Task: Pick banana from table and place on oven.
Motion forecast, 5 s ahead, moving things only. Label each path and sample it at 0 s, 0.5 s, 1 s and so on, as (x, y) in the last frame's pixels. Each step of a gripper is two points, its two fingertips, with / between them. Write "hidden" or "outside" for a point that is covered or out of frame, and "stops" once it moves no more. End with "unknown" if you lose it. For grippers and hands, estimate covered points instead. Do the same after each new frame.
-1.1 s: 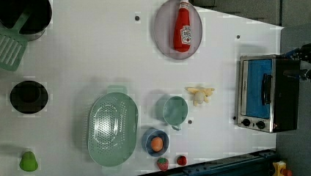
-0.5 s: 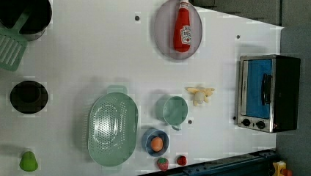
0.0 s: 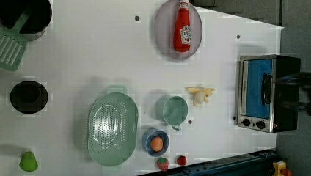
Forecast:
peeled yellow toy banana: (200, 95) (200, 95) (200, 95) (200, 95) (200, 94) (205, 91) (249, 89) hidden hidden hidden (296, 98)
black robot gripper: (274, 81)/(281, 104) (231, 84)/(242, 102) (203, 88)/(215, 103) (190, 91)/(202, 104) (191, 95)/(197, 100) (197, 93)/(201, 97) (242, 91)/(247, 97) outside outside outside (294, 95)/(304, 105)

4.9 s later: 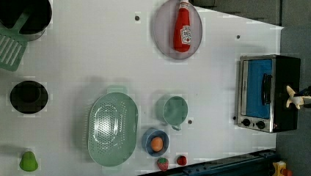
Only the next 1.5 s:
black robot gripper: (294, 95)/(304, 105) outside outside (279, 71)/(294, 93)

